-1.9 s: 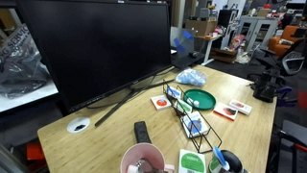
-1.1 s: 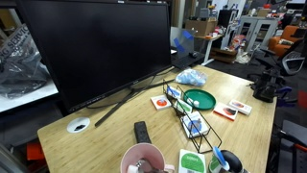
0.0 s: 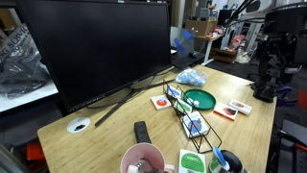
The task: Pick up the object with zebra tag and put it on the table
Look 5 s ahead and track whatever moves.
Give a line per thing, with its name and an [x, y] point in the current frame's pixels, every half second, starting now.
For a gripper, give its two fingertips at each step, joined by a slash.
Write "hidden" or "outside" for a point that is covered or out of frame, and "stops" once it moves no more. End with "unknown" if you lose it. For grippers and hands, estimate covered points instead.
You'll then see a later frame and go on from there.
gripper: [261, 74]/[283, 82] [261, 74]/[282, 82] [242, 79]/[265, 86] [218, 94]/[226, 102] [211, 95]/[217, 103] [209, 96]/[214, 104] [198, 99]/[202, 106] [192, 106]/[196, 114] [192, 111]/[195, 117] [193, 113]/[196, 119] [194, 115]/[198, 122]

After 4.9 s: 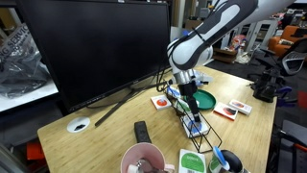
white box with blue zebra picture: [195, 124] [194, 125] [194, 125] [194, 124] [196, 117] [198, 110] [203, 101] [221, 105] [218, 109] [217, 113] [216, 115]
gripper: [194, 115]/[198, 121] [196, 117]/[199, 123] [196, 118]/[198, 120] [196, 114]/[197, 116] [200, 110]/[200, 111] [202, 105]/[202, 106] [209, 94]/[209, 95] [228, 99]/[227, 100] [226, 105]/[224, 106] [223, 109]/[222, 110] [222, 110]/[220, 112]

